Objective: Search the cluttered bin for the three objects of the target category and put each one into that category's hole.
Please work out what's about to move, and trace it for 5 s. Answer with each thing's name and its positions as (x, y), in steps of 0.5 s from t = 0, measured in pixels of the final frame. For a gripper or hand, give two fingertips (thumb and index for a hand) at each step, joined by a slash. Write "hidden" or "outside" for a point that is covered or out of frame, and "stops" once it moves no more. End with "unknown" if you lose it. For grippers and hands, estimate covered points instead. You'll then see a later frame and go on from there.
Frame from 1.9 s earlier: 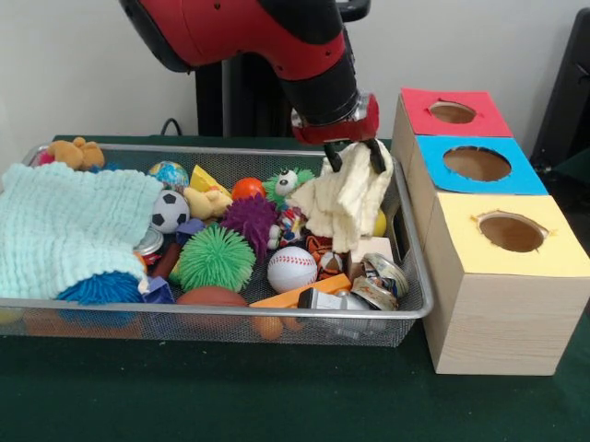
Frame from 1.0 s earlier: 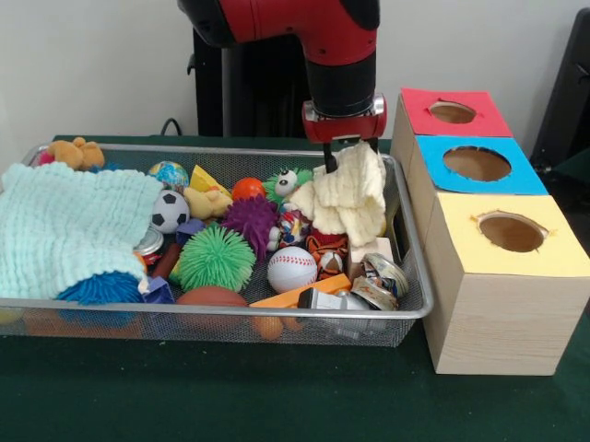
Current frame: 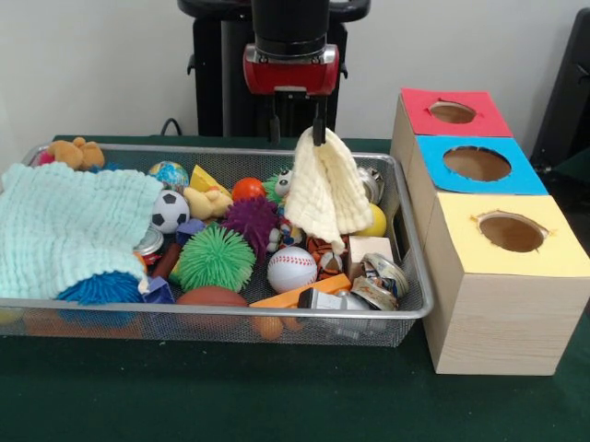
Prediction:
cream cloth: (325, 189) (323, 189) (330, 195) (336, 198) stops
gripper: (311, 145)/(278, 145) (305, 145)/(272, 145) (290, 134)/(257, 133) (264, 127)/(229, 124) (238, 170)/(203, 166) (211, 190)/(176, 183) (159, 167)/(122, 156) (120, 173)/(83, 160) (115, 214)/(81, 205) (122, 240)/(90, 233) (103, 253)/(70, 244)

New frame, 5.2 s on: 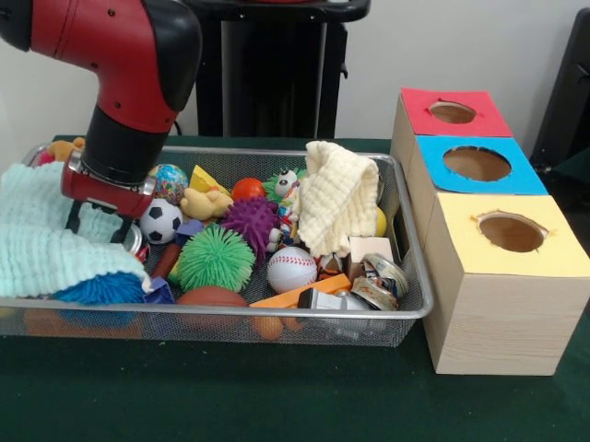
cream cloth: (336, 198) (336, 198) (336, 198) (338, 198) (347, 198) (351, 199) stops
light blue cloth: (65, 232) (63, 232) (63, 231) (71, 221) (99, 209) (163, 204) (246, 162) (293, 135) (303, 136) (294, 147) (283, 159)
small soccer ball: (160, 221) (159, 222) (158, 223) (178, 211) (220, 202) (276, 166) hidden hidden hidden hidden hidden
crushed red soda can: (132, 243) (118, 243) (121, 240) (152, 220) (191, 211) (244, 176) (219, 159) (238, 149) (254, 138) (265, 132) (278, 134)
yellow plush toy: (206, 203) (206, 203) (206, 203) (215, 203) (247, 201) (280, 194) (288, 192) stops
dark blue plastic block: (191, 233) (191, 233) (191, 233) (205, 229) (231, 227) (244, 214) (273, 183) (299, 172) stops
gripper: (99, 254)/(66, 245) (75, 258)/(75, 258) (82, 250)/(82, 250) (126, 214)/(126, 214) (169, 213)/(169, 213) (233, 192)/(233, 192) (325, 129)/(325, 129) (363, 107)/(363, 107) (373, 125)/(373, 125) (348, 172)/(348, 172) (351, 172)/(326, 179)

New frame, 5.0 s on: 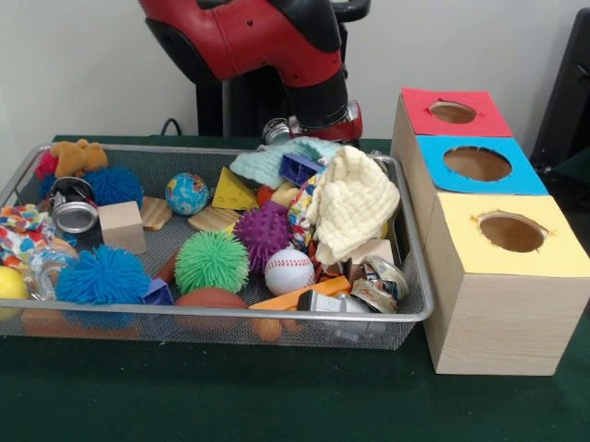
light blue cloth: (283, 159) (281, 163) (276, 166) (271, 168) (269, 169) (268, 169) (263, 170) (260, 168) (259, 169) (259, 170) (254, 171)
crushed red soda can: (278, 134) (261, 137) (269, 136) (269, 136) (263, 137) (267, 137) stops
gripper: (352, 172)/(327, 179) (344, 172)/(319, 178) (330, 174)/(304, 178) (324, 174)/(299, 179) (322, 174)/(297, 178) (322, 174)/(296, 178) (313, 159)/(286, 162) (301, 143)/(273, 144) (294, 145)/(265, 145) (291, 142)/(260, 141) (291, 135)/(259, 134)

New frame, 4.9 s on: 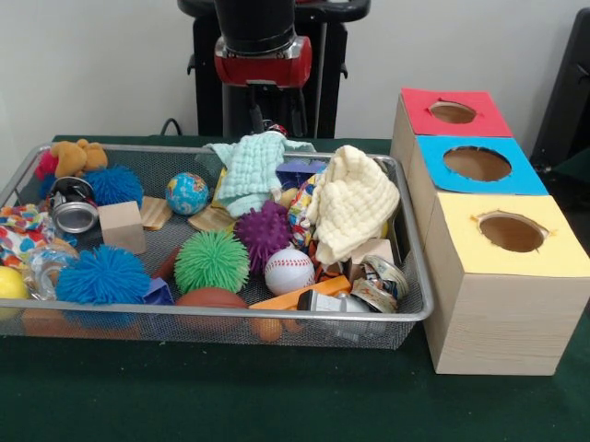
gripper: (290, 135)/(259, 134) (289, 141)/(257, 139) (256, 170)/(223, 165) (216, 170)/(180, 163) (168, 163)/(131, 153) (110, 174)/(73, 162) (72, 199)/(35, 186) (48, 219)/(10, 204) (70, 254)/(32, 240) (104, 276)/(68, 264) (120, 290)/(84, 279)

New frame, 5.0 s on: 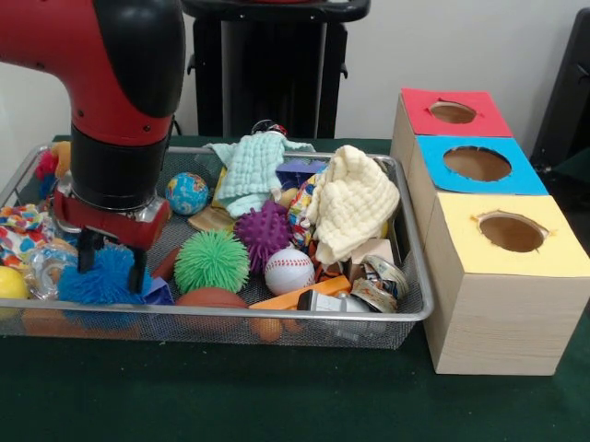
paper sign reading Reset Please: hidden (401, 357) (251, 240) (200, 230) (193, 246) (191, 277) (189, 319) (202, 325) (237, 331) (323, 349) (392, 353)
human hand: outside (534, 381)/(549, 355) (412, 268)/(436, 245) (349, 256)/(374, 235) (339, 268)/(364, 247) (336, 294)/(361, 273) (330, 334)/(354, 311) (359, 359)/(384, 337) (402, 379)/(429, 359) (480, 424)/(507, 405) outside
gripper: (120, 290)/(84, 278) (107, 271)/(70, 258) (96, 242)/(59, 228) (103, 243)/(67, 230) (112, 245)/(76, 233) (115, 263)/(80, 251) (123, 282)/(87, 272) (121, 286)/(86, 276) (121, 286)/(85, 276) (120, 288)/(84, 278) (112, 331)/(76, 323)

